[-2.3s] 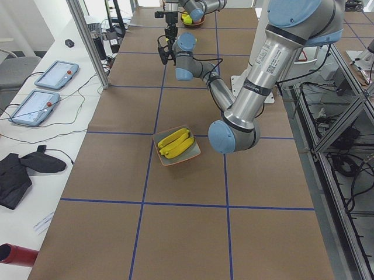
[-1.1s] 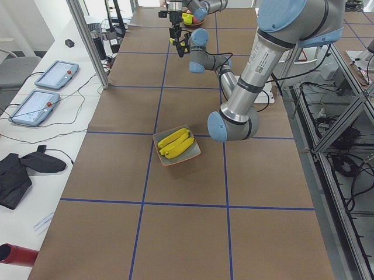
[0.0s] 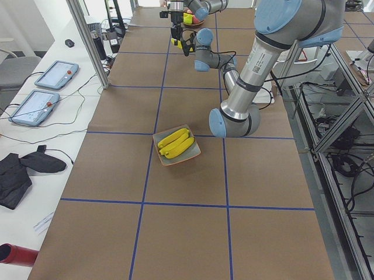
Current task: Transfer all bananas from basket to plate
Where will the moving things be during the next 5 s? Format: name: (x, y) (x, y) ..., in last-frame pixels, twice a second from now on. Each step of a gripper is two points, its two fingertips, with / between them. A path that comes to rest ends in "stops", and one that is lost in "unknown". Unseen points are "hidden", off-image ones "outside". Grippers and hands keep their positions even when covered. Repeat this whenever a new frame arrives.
yellow banana: (180, 44) (180, 44) (180, 44) (178, 53) (172, 68) (168, 92) (168, 115) (170, 128) (169, 131) (167, 134) (166, 135)
robot's left gripper: (196, 55)/(192, 42) (195, 52)/(194, 46) (196, 52)/(194, 46) (195, 55)/(193, 49) (188, 70)/(185, 64) (182, 97)/(178, 91) (184, 120)/(178, 116) (185, 130)/(180, 126) (184, 136)/(181, 130) (178, 144)/(176, 138) (172, 145)/(172, 140)
robot's right gripper: (176, 46)/(178, 46) (176, 46)/(178, 45) (176, 44)/(180, 44) (175, 39)/(180, 39) (168, 29)/(174, 29) (162, 25)/(167, 24) (160, 23)/(163, 21) stops

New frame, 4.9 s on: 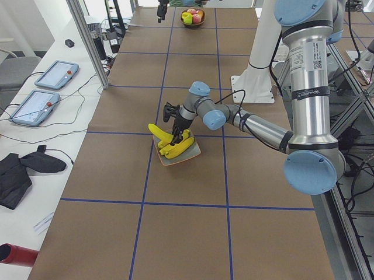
yellow banana: (165, 135) (171, 136) (175, 138) (176, 141) (176, 142) stops
robot's left gripper: (172, 145)/(171, 140) (177, 143)/(178, 138) (179, 147)/(180, 143) (179, 149)/(181, 144) (179, 148)/(183, 137) (163, 147)/(169, 135) (146, 153)/(154, 139) (138, 175)/(146, 156) (140, 200)/(148, 179) (139, 208)/(146, 187) (138, 207)/(145, 185)
robot's right gripper: (159, 24)/(163, 21) (159, 24)/(163, 21) (160, 24)/(163, 21) (160, 24)/(163, 21) (160, 23)/(163, 21) (160, 17)/(162, 14) (167, 8)/(168, 3) (181, 2)/outside (184, 3)/outside (187, 3)/outside (188, 1)/outside

